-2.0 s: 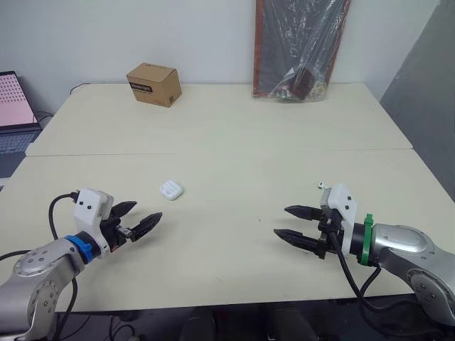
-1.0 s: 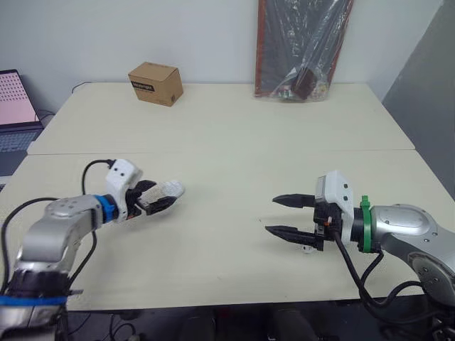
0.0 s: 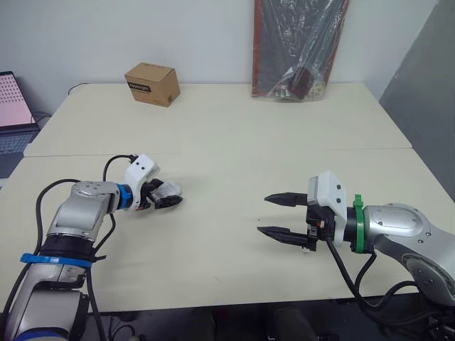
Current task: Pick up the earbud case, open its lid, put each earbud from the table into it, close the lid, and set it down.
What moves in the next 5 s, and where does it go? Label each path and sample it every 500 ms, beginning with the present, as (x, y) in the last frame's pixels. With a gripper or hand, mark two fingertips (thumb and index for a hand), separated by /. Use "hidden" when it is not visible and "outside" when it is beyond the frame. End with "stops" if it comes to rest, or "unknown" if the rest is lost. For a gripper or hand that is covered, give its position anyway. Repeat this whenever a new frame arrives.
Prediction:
white earbud case: (169, 190) (173, 190) (186, 182) (205, 168) (222, 156) (229, 155) (234, 155) (230, 157) (229, 164) (238, 187) (231, 186)
left gripper: (164, 183)/(183, 198) (165, 186)/(182, 198) (178, 177)/(193, 191) (198, 159)/(210, 180) (216, 145)/(226, 171) (225, 143)/(233, 170) (230, 142)/(238, 171) (226, 144)/(236, 178) (223, 147)/(234, 184) (225, 158)/(228, 188) (227, 171)/(228, 196)
right gripper: (264, 199)/(257, 227) (262, 199)/(255, 227) (254, 190)/(248, 212) (241, 175)/(238, 187) (231, 163)/(230, 166) (228, 160)/(226, 162) (226, 157)/(224, 160) (224, 160)/(221, 163) (226, 166)/(223, 171) (241, 183)/(235, 197) (235, 179)/(230, 196)
human hand: outside outside outside outside (19, 162)/(14, 159) (26, 146)/(19, 142) (32, 134)/(23, 128) outside outside outside outside

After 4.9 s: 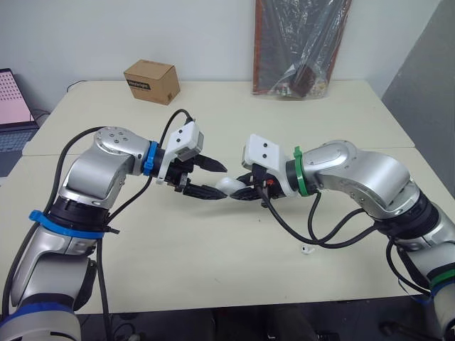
white earbud case: (231, 187) (231, 185) (230, 183) (230, 183) (231, 181) (233, 175) (230, 166) (227, 170) (227, 173) (218, 165) (216, 162)
left gripper: (227, 170)/(227, 196) (227, 173)/(228, 194) (226, 176)/(228, 193) (226, 178)/(229, 192) (227, 177)/(230, 191) (230, 172)/(233, 185) (227, 166)/(232, 177) (225, 170)/(231, 180) (225, 175)/(230, 185) (216, 169)/(221, 179) (214, 166)/(220, 176)
right gripper: (235, 180)/(230, 196) (235, 178)/(230, 194) (235, 177)/(230, 193) (234, 176)/(229, 192) (235, 173)/(230, 191) (241, 158)/(233, 182) (242, 152)/(230, 175) (240, 151)/(227, 173) (241, 148)/(227, 169) (278, 180)/(270, 203) (297, 222)/(294, 248)

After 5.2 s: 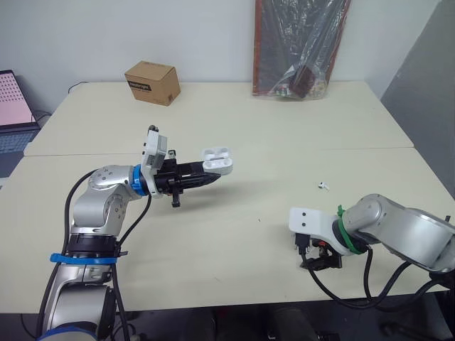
white earbud: (308, 249) hidden hidden hidden hidden (309, 224) (309, 224) (309, 224) hidden hidden hidden
right gripper: (301, 239)/(300, 266) (305, 244)/(303, 254) (305, 246)/(304, 252) (306, 237)/(305, 242) (307, 221)/(306, 230) (308, 216)/(306, 234) (307, 215)/(307, 235) (305, 217)/(306, 234) (304, 219)/(305, 232) (303, 220)/(304, 230) (302, 219)/(303, 225)

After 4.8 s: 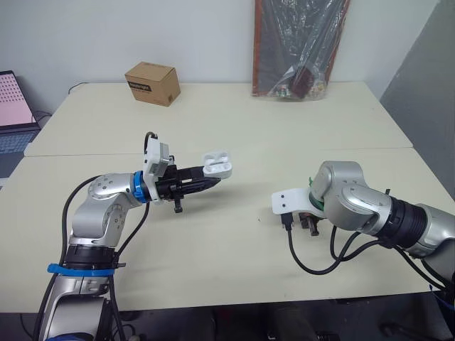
white earbud case: (217, 166) (218, 166) (217, 164) (217, 163) (219, 162) (223, 161) (227, 157) (228, 152) (230, 147) (233, 140) (231, 140)
white earbud: hidden hidden hidden (252, 160) (241, 152) (227, 136) (222, 141) (222, 143) (222, 140) stops
left gripper: (215, 170)/(221, 180) (215, 169)/(221, 179) (215, 168)/(221, 177) (215, 166)/(221, 175) (216, 165)/(223, 174) (220, 164)/(227, 173) (225, 160)/(231, 169) (226, 155)/(232, 164) (228, 150)/(234, 159) (231, 145)/(238, 154) (229, 145)/(235, 154)
right gripper: (303, 222)/(304, 227) (301, 216)/(301, 222) (281, 191)/(278, 197) (260, 166)/(255, 172) (241, 148)/(235, 154) (227, 132)/(220, 137) (223, 137)/(215, 141) (223, 139)/(215, 143) (224, 136)/(216, 140) (228, 133)/(221, 137) (228, 133)/(218, 137)

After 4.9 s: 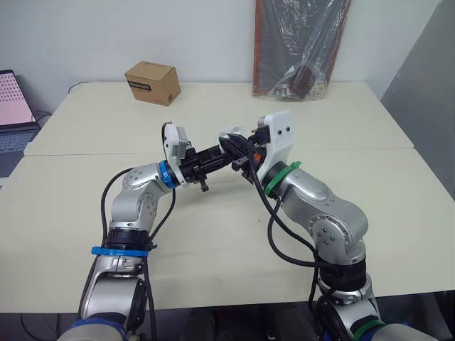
white earbud case: (232, 141) (228, 135) (224, 139) (221, 143) (219, 146) (219, 146) (219, 146) (220, 148) (222, 150) stops
white earbud: (225, 138) hidden hidden (213, 147) (213, 148) (213, 148) (213, 149) (213, 150) (215, 152) stops
white earbud: hidden hidden hidden hidden hidden hidden hidden (297, 214) (294, 223) (292, 231) (292, 232)
left gripper: (230, 146)/(236, 155) (227, 141)/(233, 150) (223, 145)/(230, 154) (219, 148)/(226, 158) (218, 151)/(225, 161) (218, 151)/(225, 161) (218, 151)/(225, 161) (219, 153)/(226, 163) (220, 155)/(227, 165) stops
right gripper: (227, 134)/(218, 138) (234, 129)/(218, 136) (274, 148)/(260, 157) (313, 168)/(302, 178) (327, 178)/(315, 187) (325, 181)/(316, 187) (310, 195)/(306, 200) (294, 209)/(292, 218) (290, 214)/(289, 230) (288, 218)/(287, 239) (289, 220)/(288, 241)

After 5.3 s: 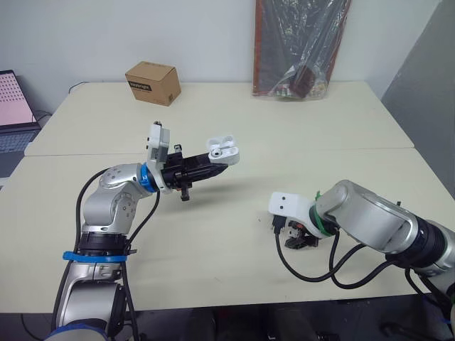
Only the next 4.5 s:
white earbud case: (223, 151) (224, 150) (224, 150) (224, 150) (224, 151) (222, 150) (223, 147) (225, 143) stops
white earbud: (216, 152) (217, 151) (217, 152) (217, 152) (216, 152) (215, 151) (216, 148) (219, 145) (220, 144) (221, 142)
white earbud: (292, 232) (292, 232) hidden hidden hidden hidden (255, 143) (239, 129) (234, 128) (234, 129)
left gripper: (221, 155)/(228, 165) (223, 154)/(230, 164) (223, 154)/(230, 164) (223, 155)/(230, 165) (222, 155)/(229, 165) (221, 154)/(228, 163) (221, 150)/(228, 160) (224, 147)/(230, 156) (225, 146)/(232, 155) (226, 144)/(233, 153)
right gripper: (286, 224)/(285, 245) (288, 226)/(287, 246) (287, 229)/(287, 244) (287, 231)/(286, 242) (286, 228)/(285, 234) (278, 186)/(274, 191) (256, 139)/(249, 144) (240, 125)/(232, 129) (236, 123)/(228, 128) (235, 123)/(227, 128)

